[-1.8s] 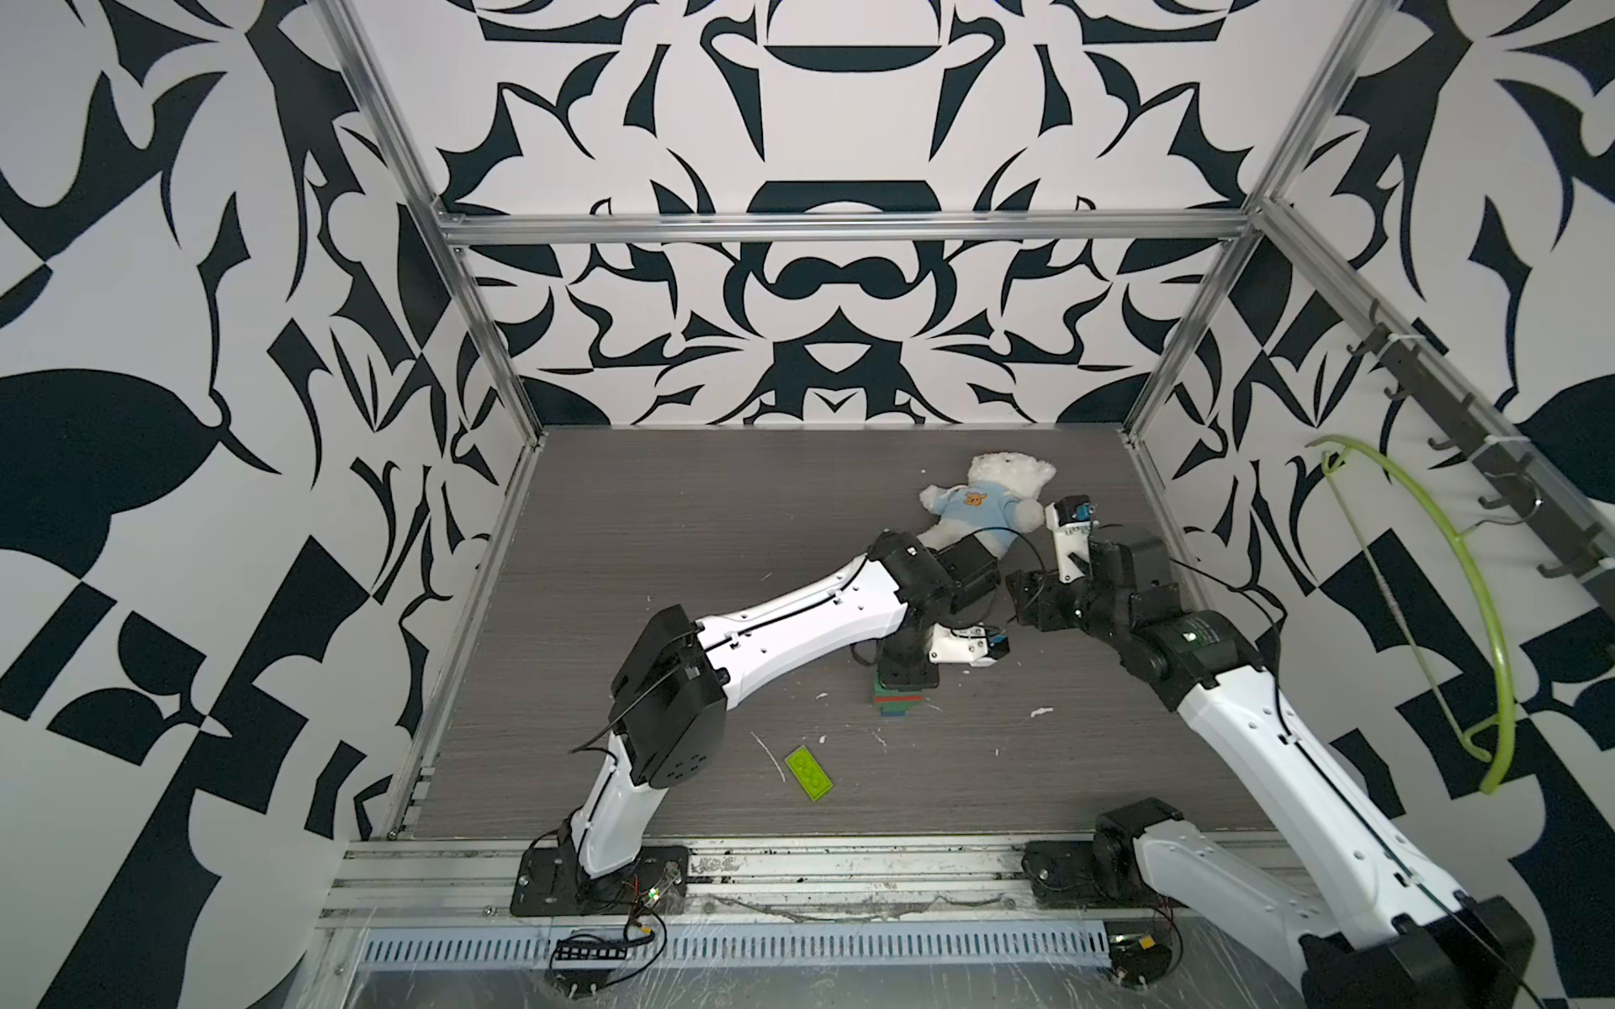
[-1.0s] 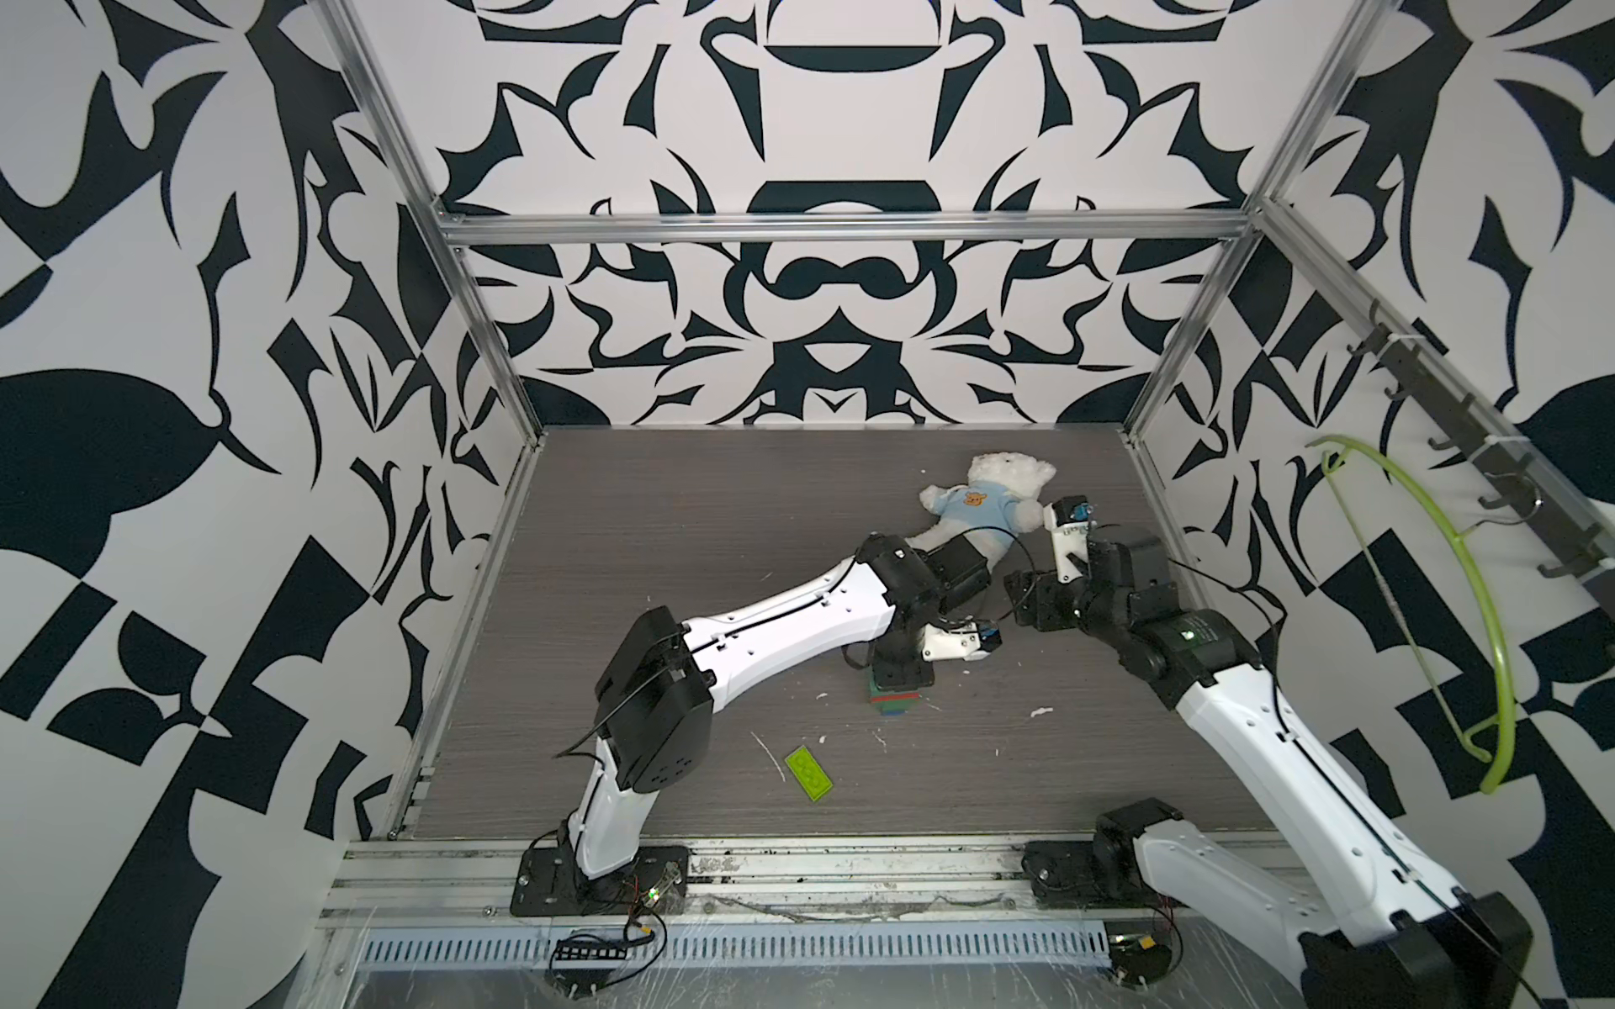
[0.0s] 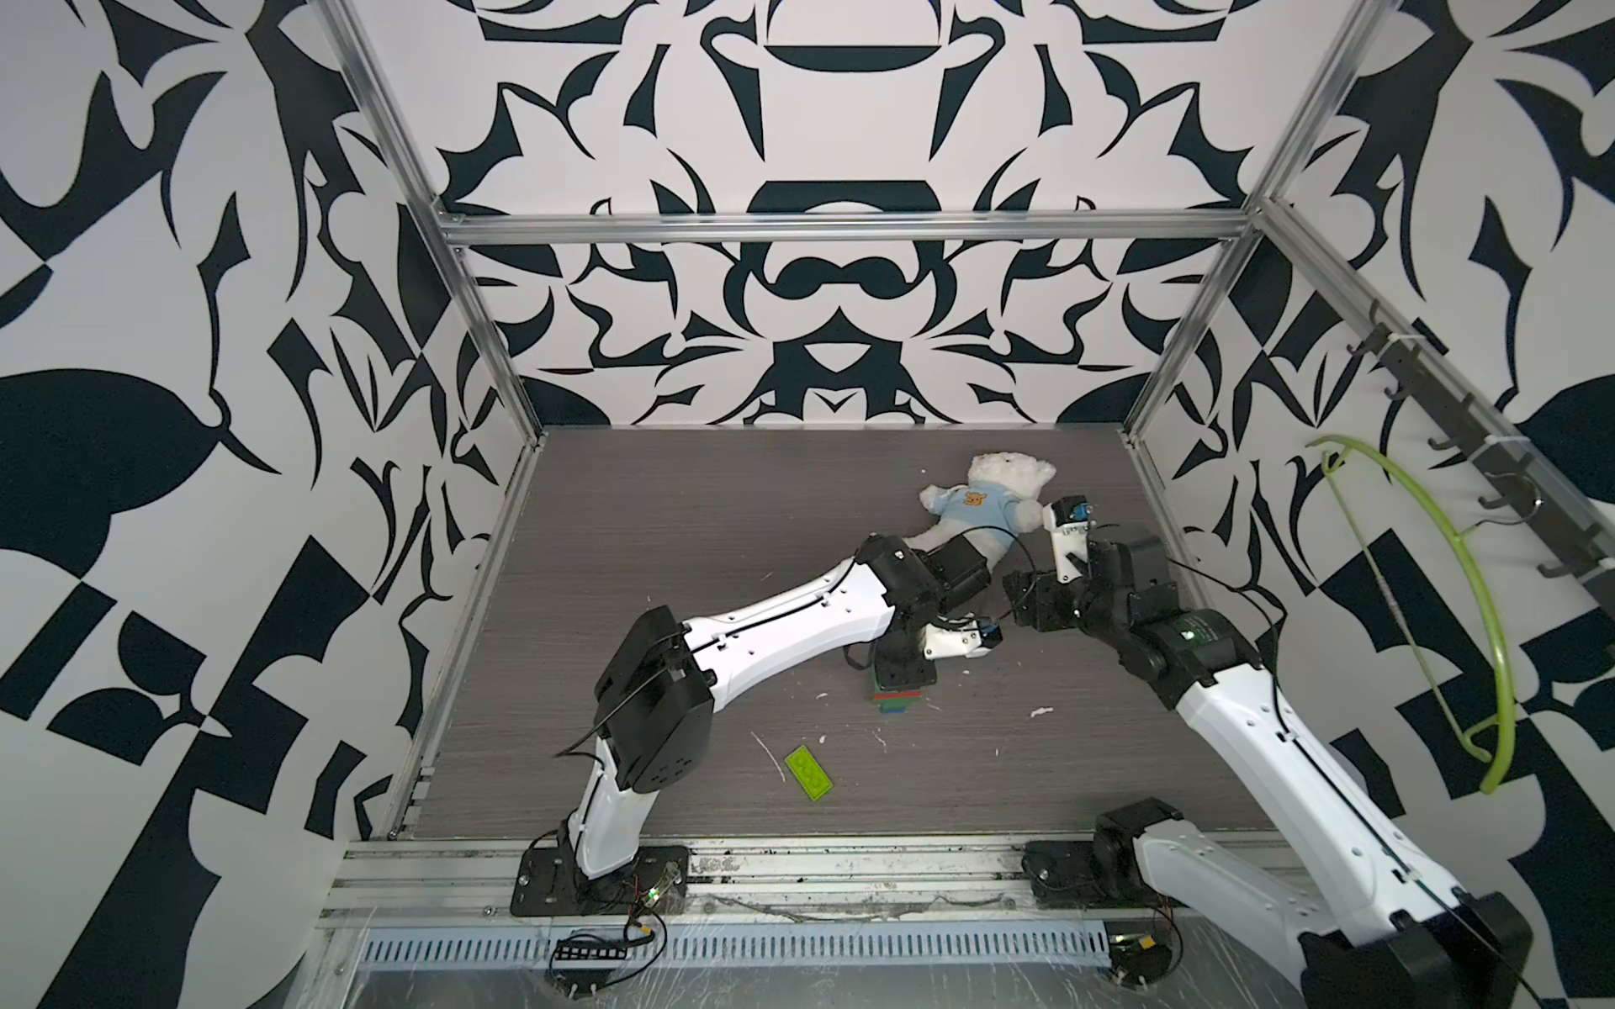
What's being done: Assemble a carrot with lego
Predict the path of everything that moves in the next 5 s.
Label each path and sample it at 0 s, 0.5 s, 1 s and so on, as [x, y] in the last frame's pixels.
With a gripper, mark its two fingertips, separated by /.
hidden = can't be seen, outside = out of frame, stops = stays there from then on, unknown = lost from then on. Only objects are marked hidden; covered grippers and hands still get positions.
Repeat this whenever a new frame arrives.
long lime green brick: [807, 772] [807, 772] [807, 772] [807, 772] [807, 772] [807, 772] [807, 772] hidden [860, 605] [874, 534] [849, 519]
left gripper: [891, 681]/[916, 679] [889, 681]/[914, 679] [890, 681]/[917, 677] [856, 639]/[874, 642] [803, 576]/[808, 592] [760, 525]/[755, 550] [748, 513]/[743, 538] [757, 515]/[752, 538] [775, 517]/[772, 530] [805, 495]/[805, 508] [847, 501]/[847, 516]
right gripper: [1004, 578]/[1017, 618] [1004, 578]/[1017, 618] [1004, 578]/[1017, 618] [962, 617]/[984, 657] [898, 676]/[935, 714] [836, 736]/[880, 774] [795, 785]/[828, 816] [804, 760]/[828, 778] [837, 657]/[857, 667] [865, 541]/[874, 551] [850, 524]/[855, 534]

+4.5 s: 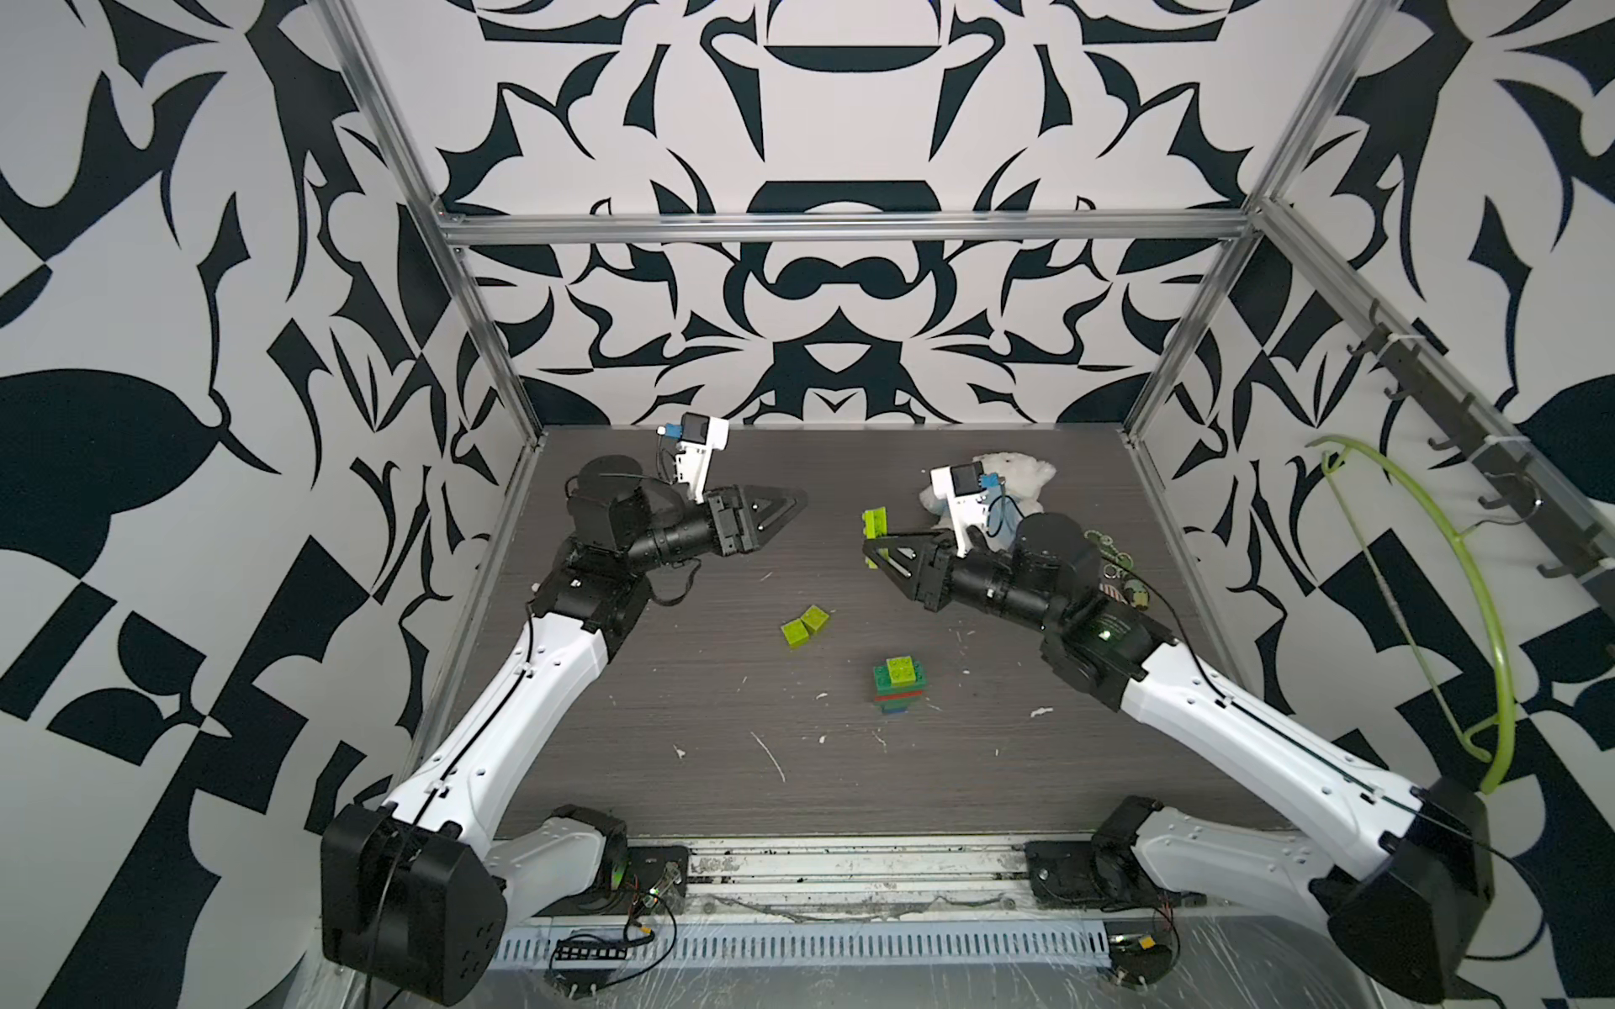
long lime green brick: [876, 535] [850, 520] [845, 517] [848, 519] [849, 517] [859, 522] [885, 573] [891, 680] [893, 666] stops
left gripper: [802, 494]/[802, 507] [844, 501]/[844, 515] [855, 504]/[855, 517] [855, 503]/[855, 514] [854, 499]/[854, 512] [865, 508]/[863, 519] [894, 567]/[887, 581] [896, 682]/[896, 700] [903, 658]/[904, 681] stops
right gripper: [865, 542]/[876, 552] [851, 526]/[857, 536] [846, 522]/[851, 532] [845, 524]/[850, 532] [844, 523]/[849, 534] [870, 521]/[875, 538] [974, 512]/[980, 531] [1055, 538]/[1065, 571] [1052, 547]/[1062, 580] stops

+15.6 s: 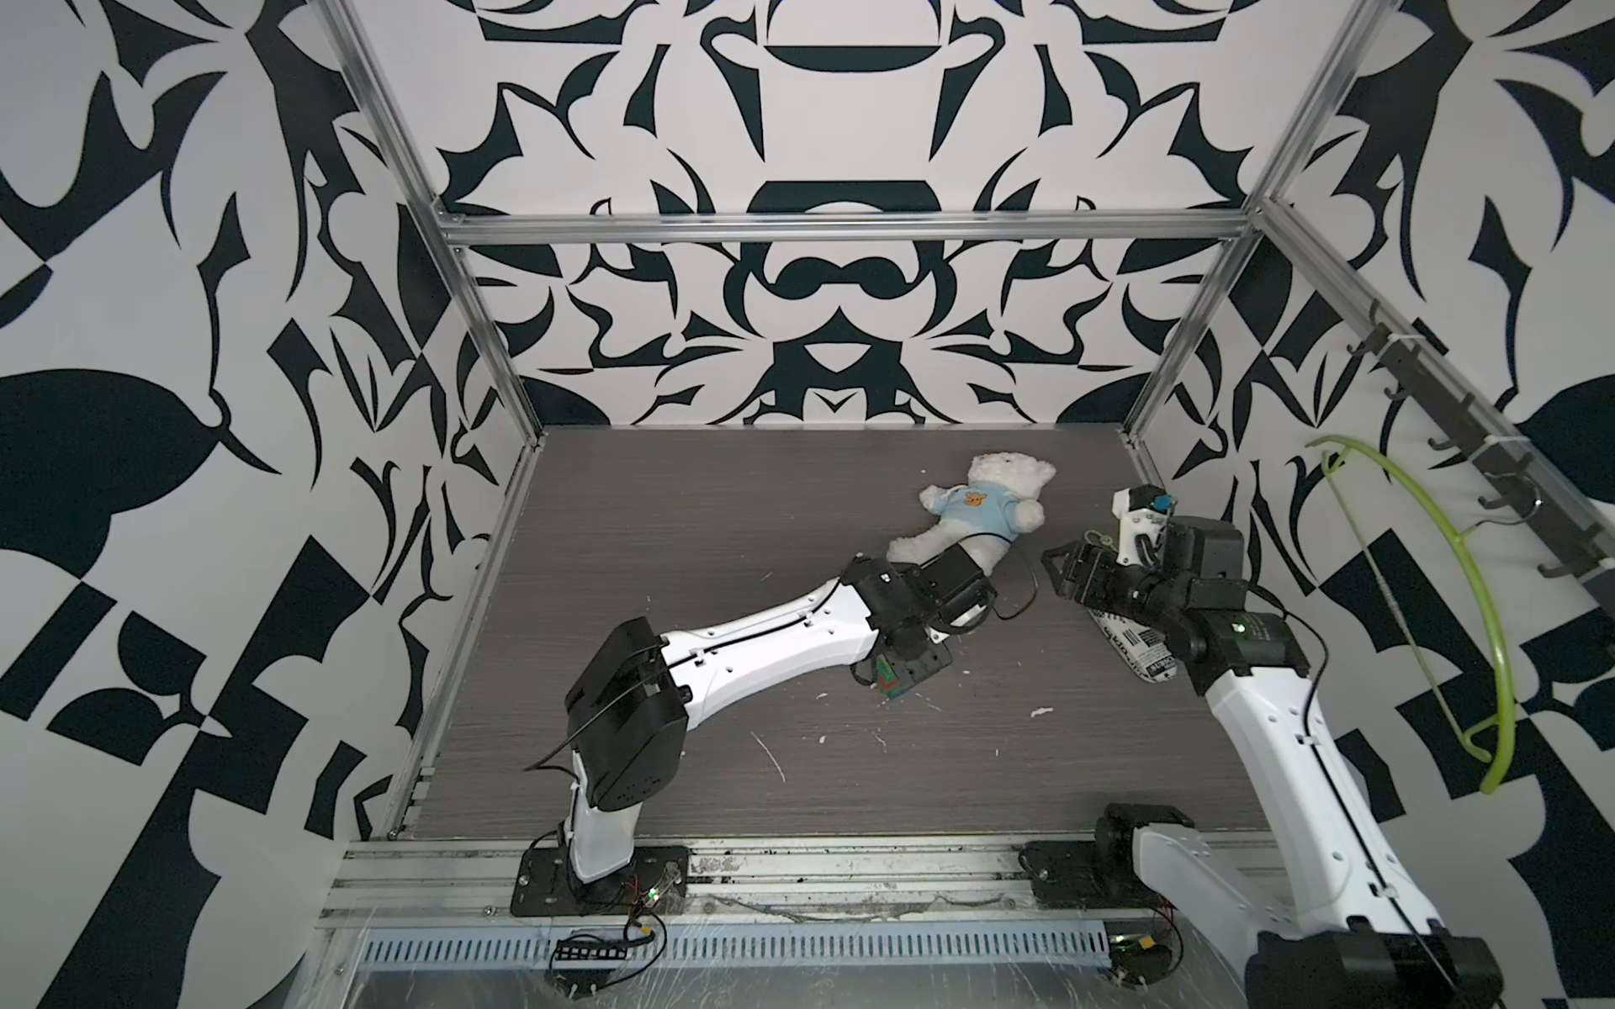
left gripper: [906, 653]/[918, 676] [901, 650]/[913, 673] [903, 649]/[917, 674] [879, 645]/[896, 671] [788, 636]/[805, 643] [781, 655]/[805, 645] [781, 642]/[803, 632] [798, 642]/[818, 633] [855, 653]/[875, 640] [864, 659]/[884, 646] [873, 661]/[893, 648]
right gripper: [1042, 552]/[1057, 590] [1042, 552]/[1057, 590] [1042, 552]/[1057, 590] [1038, 554]/[1054, 592] [1021, 562]/[1039, 599] [1009, 568]/[1027, 603] [995, 576]/[1016, 610] [964, 599]/[988, 628] [943, 610]/[970, 634] [916, 619]/[951, 638] [911, 628]/[944, 646]

